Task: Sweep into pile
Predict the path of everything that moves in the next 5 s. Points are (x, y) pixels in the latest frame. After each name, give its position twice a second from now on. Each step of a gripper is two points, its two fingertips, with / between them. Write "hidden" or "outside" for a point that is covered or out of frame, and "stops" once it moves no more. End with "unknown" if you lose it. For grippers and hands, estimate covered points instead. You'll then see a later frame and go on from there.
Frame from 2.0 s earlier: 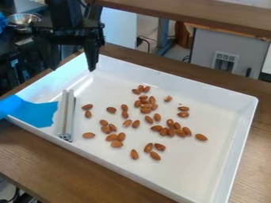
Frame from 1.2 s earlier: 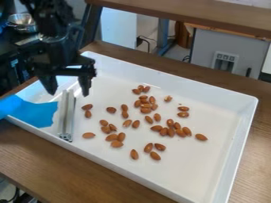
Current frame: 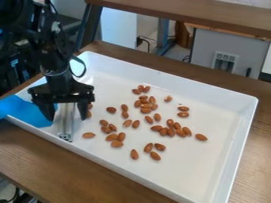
silver aluminum bar: (66, 115) (74, 115) (99, 116) (123, 116) (164, 122) (199, 123) (184, 109) (156, 91) (122, 107) (109, 129) (111, 143)
brown almonds: (143, 122) (144, 122) (148, 121) (153, 121) (173, 123) (194, 120) (198, 120) stops
black robot gripper: (50, 121)/(84, 120) (65, 120)/(83, 119) (90, 120)/(108, 119) (115, 121)/(133, 118) (155, 127)/(173, 122) (191, 126)/(208, 121) (175, 113)/(192, 107) (147, 96)/(164, 90) (114, 111)/(130, 104) (102, 134)/(117, 126) (106, 150)/(119, 141)

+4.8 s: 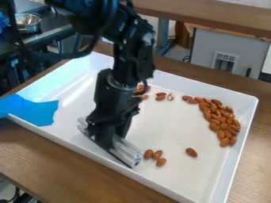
silver aluminum bar: (110, 142) (117, 144) (140, 139) (171, 136) (191, 126) (199, 111) (167, 81) (116, 68) (104, 77) (104, 86) (119, 91)
brown almonds: (198, 120) (198, 119) (201, 118) (205, 117) (203, 110) (203, 110) (204, 112) stops
white plastic tray: (138, 122) (138, 122) (138, 122) (138, 122) (136, 117) stops
black robot gripper: (104, 147)/(118, 139) (112, 151)/(126, 141) (135, 146)/(148, 136) (167, 142)/(179, 133) (187, 133)/(198, 122) (193, 116)/(206, 107) (158, 85)/(176, 81) (107, 72)/(125, 75) (97, 80)/(112, 84) (97, 87)/(110, 93) (112, 90)/(125, 98)

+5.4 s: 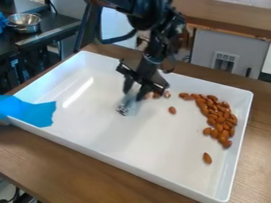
silver aluminum bar: (133, 94) (145, 94) (157, 93) (169, 92) (154, 116) (165, 141) (177, 153) (190, 141) (191, 121) (169, 87) (130, 92)
brown almonds: (205, 113) (209, 116) (214, 118) (218, 121) (219, 122) (219, 122) (218, 120) (216, 116) stops
black robot gripper: (126, 93)/(138, 100) (137, 93)/(151, 100) (148, 93)/(164, 99) (159, 94)/(177, 99) (146, 120)/(164, 117) (159, 147)/(174, 140) (173, 160)/(186, 149) (186, 148)/(198, 137) (187, 128)/(199, 118) (163, 91)/(178, 84) (123, 97)/(139, 93)

